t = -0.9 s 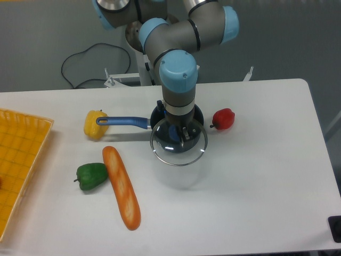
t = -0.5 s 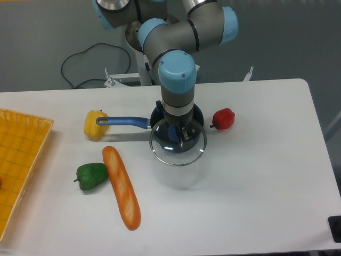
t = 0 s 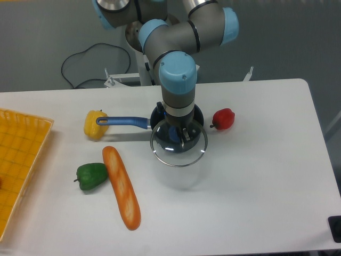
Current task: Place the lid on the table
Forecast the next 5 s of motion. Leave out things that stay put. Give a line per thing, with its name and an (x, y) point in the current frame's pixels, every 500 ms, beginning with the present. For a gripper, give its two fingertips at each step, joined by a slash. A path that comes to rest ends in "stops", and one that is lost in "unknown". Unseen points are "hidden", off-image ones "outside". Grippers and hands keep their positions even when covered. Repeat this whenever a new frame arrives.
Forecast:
glass lid with blue knob: (178, 142) (180, 145) (182, 150) (184, 155) (185, 162) (186, 171) (185, 177) (182, 182) (180, 185) (178, 187) (177, 188)
gripper: (184, 144)/(176, 126) (185, 147)/(177, 129) (189, 154)/(180, 136) (193, 156)/(179, 141) (196, 159)/(178, 148) (196, 169)/(176, 160) (196, 176)/(176, 167) (192, 180)/(173, 171) (191, 182)/(171, 173) (188, 185)/(169, 175) (190, 186)/(168, 174)

